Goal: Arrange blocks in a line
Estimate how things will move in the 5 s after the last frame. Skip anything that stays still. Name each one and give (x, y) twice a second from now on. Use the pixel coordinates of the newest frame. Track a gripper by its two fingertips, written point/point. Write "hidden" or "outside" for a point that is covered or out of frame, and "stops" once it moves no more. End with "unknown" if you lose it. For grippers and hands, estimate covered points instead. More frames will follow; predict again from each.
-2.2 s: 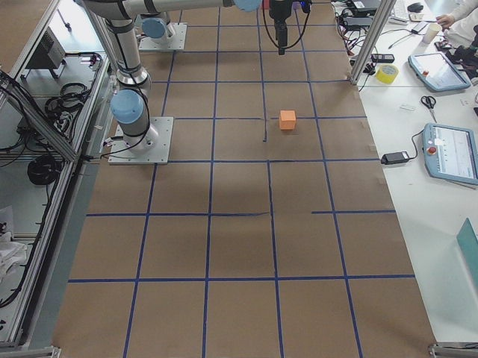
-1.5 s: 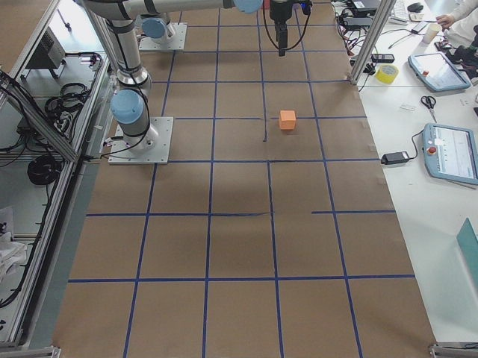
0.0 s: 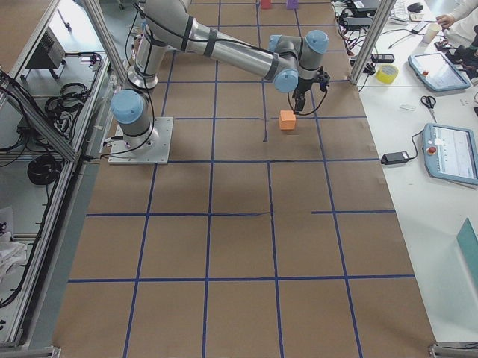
orange block: (288, 120) (288, 120) (288, 120) (285, 104) (281, 84) (278, 70) stops
robot's left gripper: outside outside outside outside outside outside outside outside outside outside (271, 7)/(275, 16)
robot's right gripper: (295, 98)/(295, 113) (284, 108)/(285, 123) (287, 113)/(287, 125) (290, 100)/(290, 108) (282, 68)/(282, 76) (280, 66)/(280, 73) (279, 69)/(279, 76) (277, 70)/(277, 77) (278, 63)/(278, 75) (286, 54)/(287, 67) (291, 56)/(292, 71)

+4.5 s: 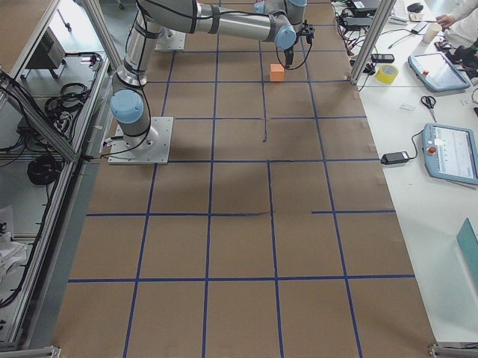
orange block: (277, 73) (277, 73) (277, 73) (277, 73) (277, 73) (279, 71) (281, 69) (288, 50) hidden hidden hidden
robot's left gripper: outside (270, 4)/(273, 13) (278, 35)/(281, 45) (276, 55)/(279, 66) (275, 64)/(276, 75) (276, 70)/(276, 78) (281, 63)/(282, 69) (288, 34)/(291, 39) (289, 2)/(292, 8) outside outside

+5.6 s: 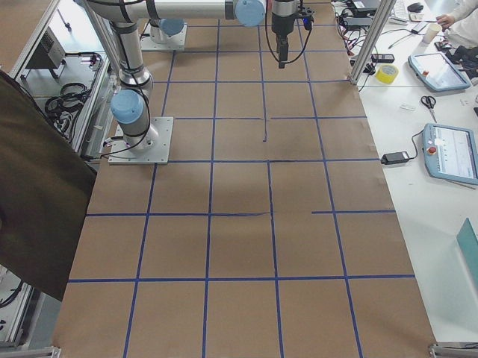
robot's left gripper: outside outside outside (279, 1)/(279, 5) (278, 3)/(278, 8) outside/(279, 3) outside outside outside outside outside

